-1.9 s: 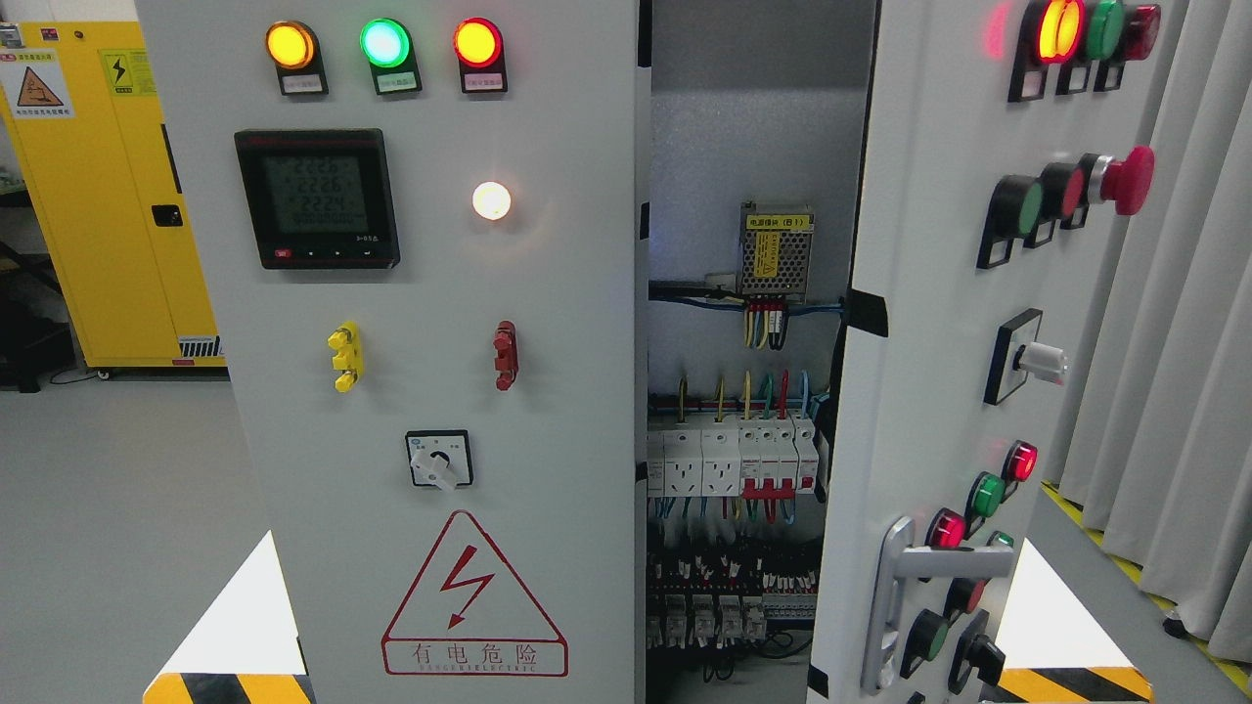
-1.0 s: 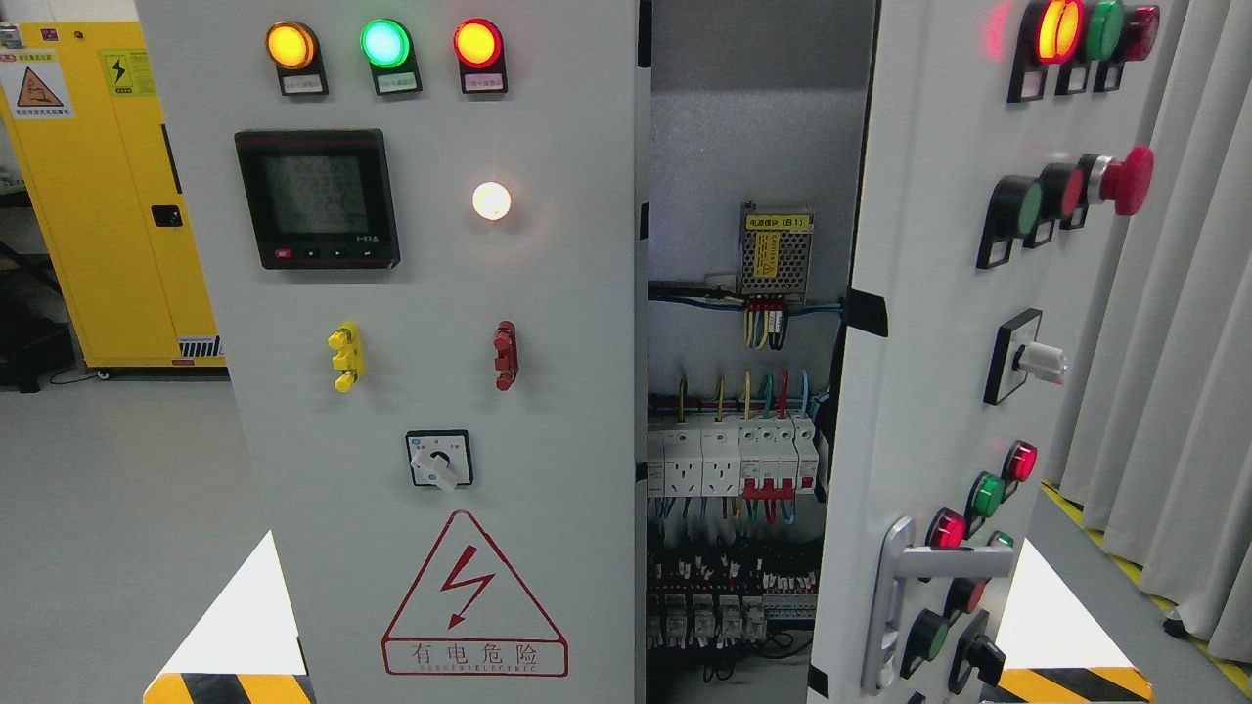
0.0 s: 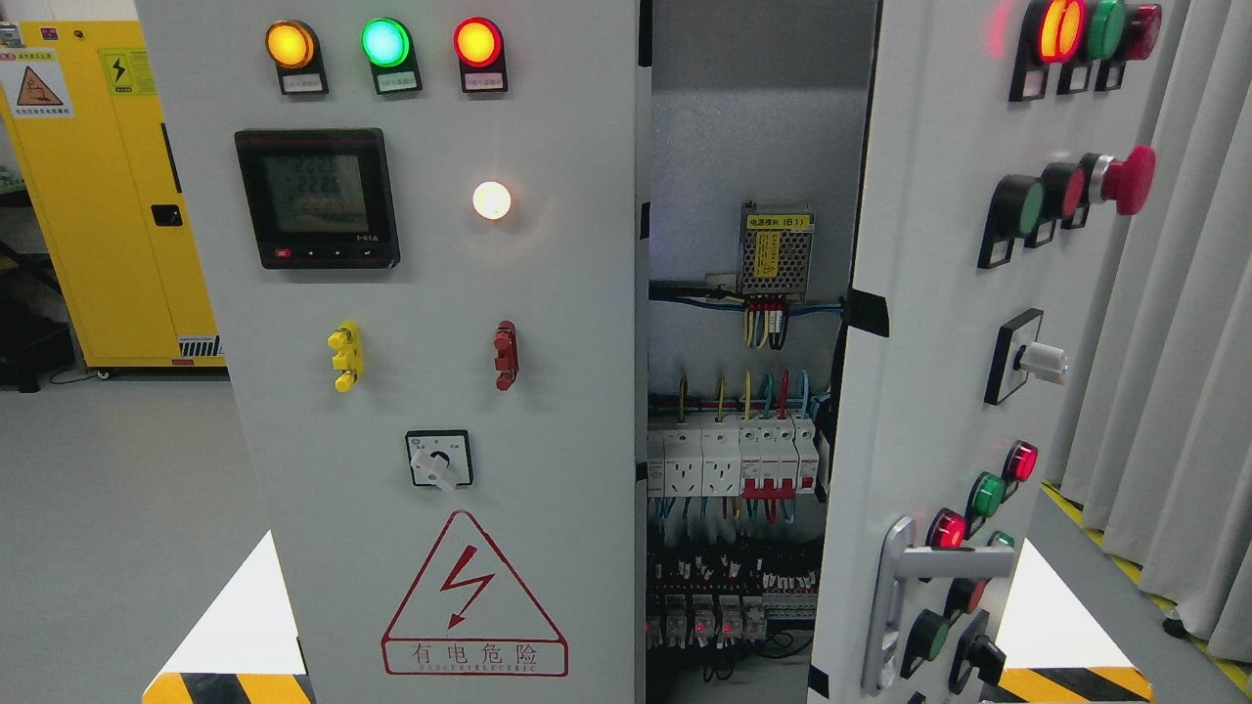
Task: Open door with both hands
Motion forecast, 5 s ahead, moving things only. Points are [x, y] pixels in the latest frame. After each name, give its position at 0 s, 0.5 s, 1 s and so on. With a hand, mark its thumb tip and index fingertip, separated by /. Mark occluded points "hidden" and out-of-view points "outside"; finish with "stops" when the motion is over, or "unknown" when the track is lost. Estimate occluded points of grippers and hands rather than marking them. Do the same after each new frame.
grey cabinet door with push buttons and handle: [984, 342] [984, 342] [984, 342] [984, 342] [984, 342] [984, 342] [984, 342] [984, 342] [984, 342] [996, 344] [1063, 347]
left robot hand: outside outside outside outside [315, 551]/[475, 553] [381, 457]/[548, 464] [497, 354]/[664, 379] [604, 303]/[772, 343] [693, 271]/[850, 326] [774, 268]/[897, 338] [870, 285]/[1015, 362]

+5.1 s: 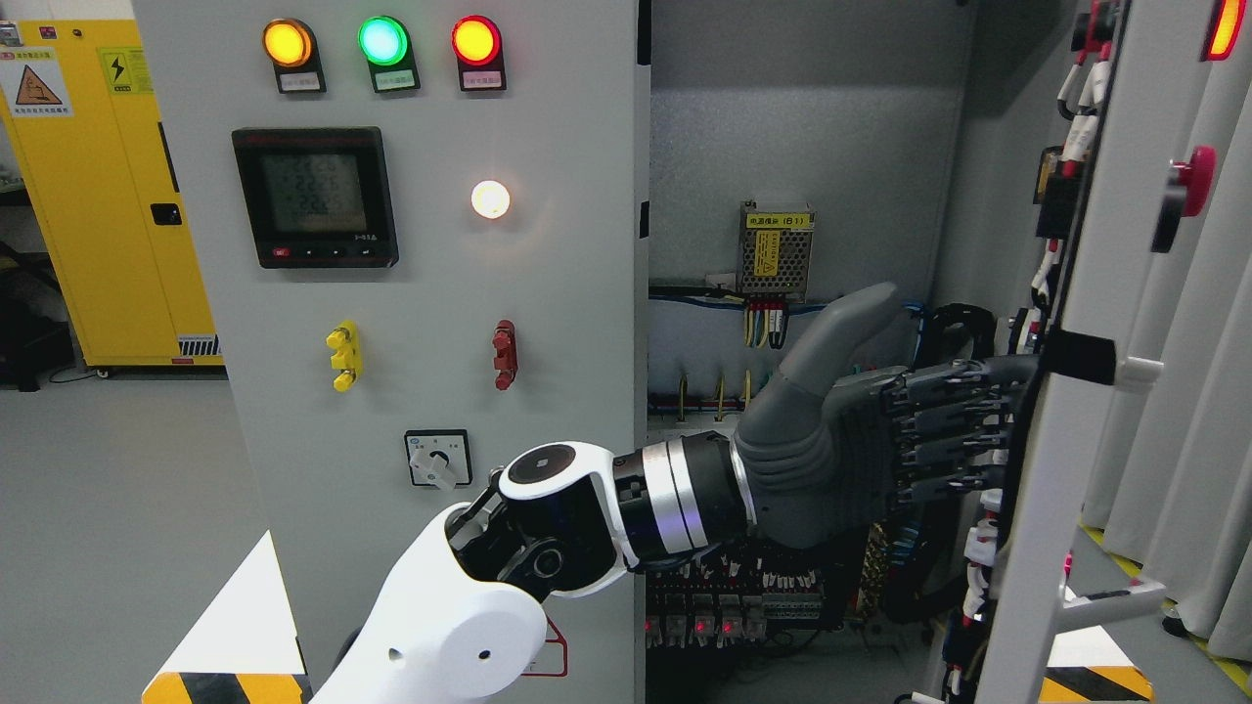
grey cabinet door with push buttons and handle: [1082, 348] [1131, 364] [1142, 375] [1145, 380] stops
left robot hand: [892, 289]/[1047, 368] [993, 298]/[1157, 376] [1107, 313]/[1250, 397] [1218, 340]/[1250, 425] [1250, 366]/[1250, 460] [1250, 387]/[1250, 487] [1250, 391]/[1250, 489] [1179, 368]/[1224, 448] [989, 375]/[1125, 425] [793, 547]/[909, 570] outside

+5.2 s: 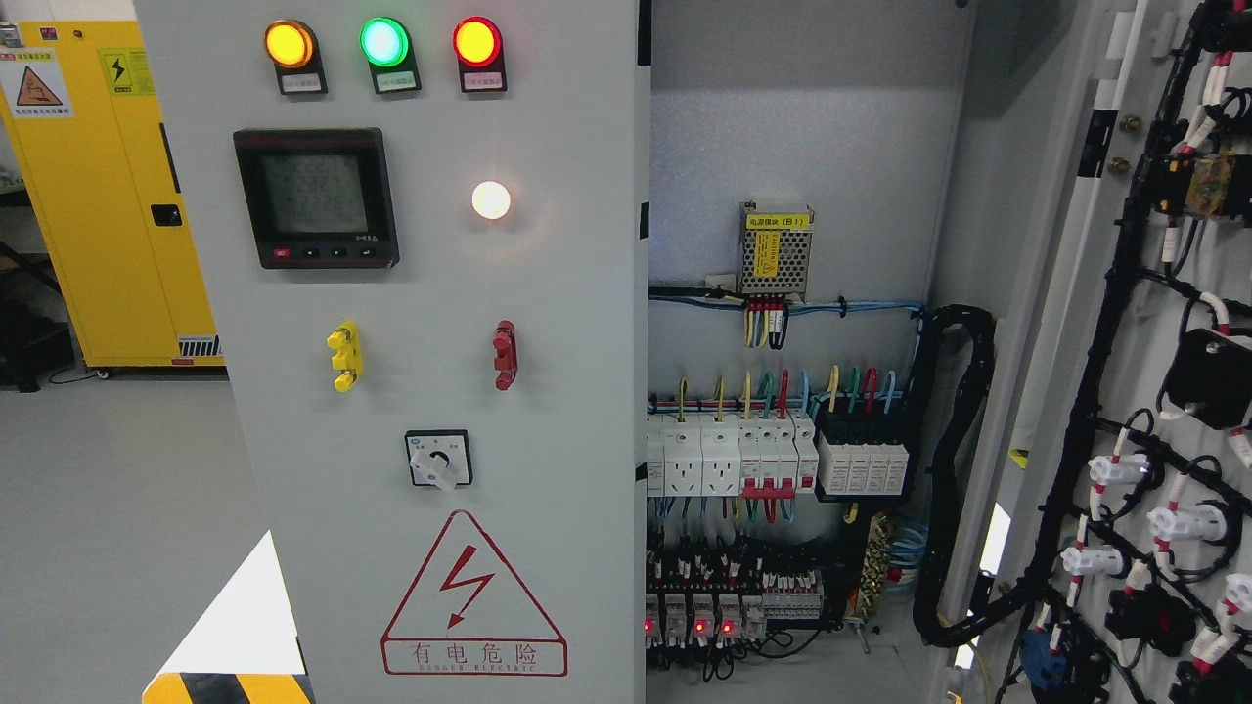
right robot hand: outside outside outside outside outside outside outside outside outside [779, 688]/[739, 628] [773, 589]/[734, 531]

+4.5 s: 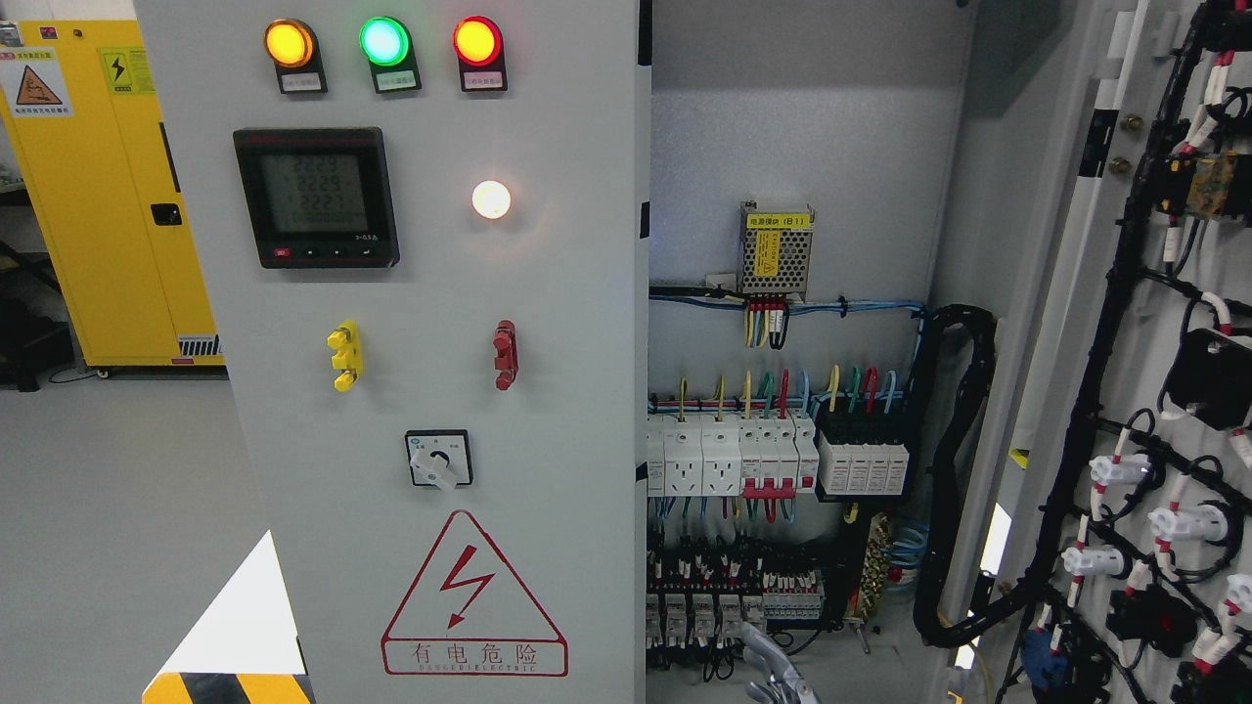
right robot hand: [779, 688]/[739, 628] [773, 587]/[734, 529] [758, 504]/[714, 441] [742, 439]/[693, 386] [733, 401]/[681, 364] [726, 380]/[670, 354] [726, 364]/[656, 344] [726, 348]/[642, 333] [725, 333]/[628, 325] [720, 329]/[619, 327] [717, 330]/[616, 329]

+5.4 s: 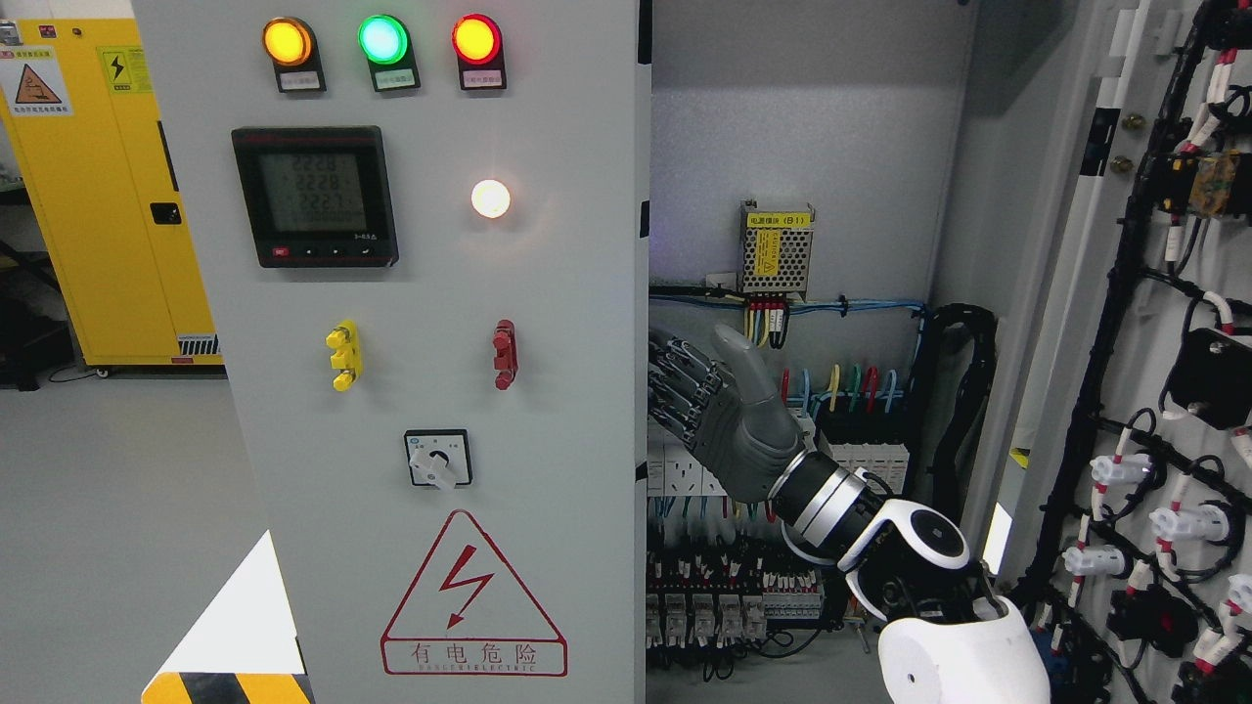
grey cabinet door with meter and warning sign: [426, 336] [425, 336] [425, 336] [412, 339] [390, 342] [276, 361] [161, 379] [117, 387] stops
right robot hand: [714, 327]/[612, 325] [711, 328]/[609, 327] [708, 329]/[606, 329] [704, 332]/[603, 331] [700, 334]/[599, 332] [662, 385]/[558, 382] [623, 436]/[518, 431] [562, 522]/[456, 518] [455, 625]/[345, 625] outside outside

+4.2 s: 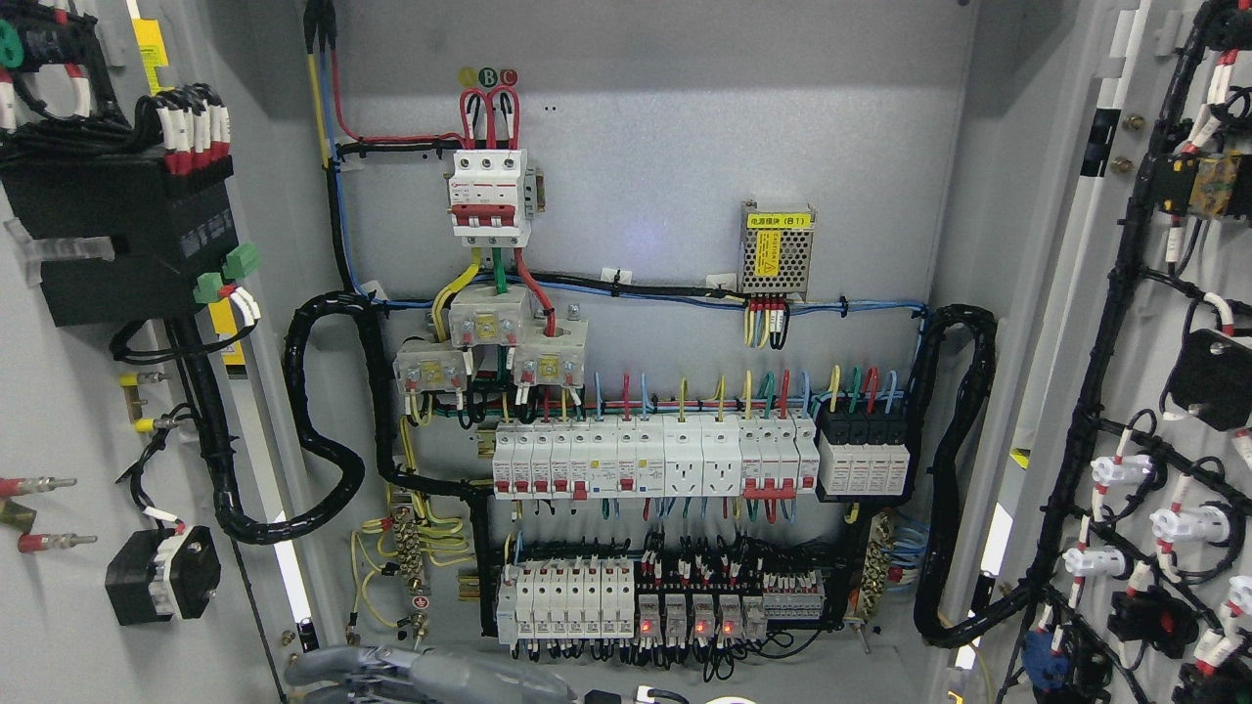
right robot hand: [401, 665]/[288, 669] outside outside outside outside outside outside [483, 684]/[395, 667] outside outside outside

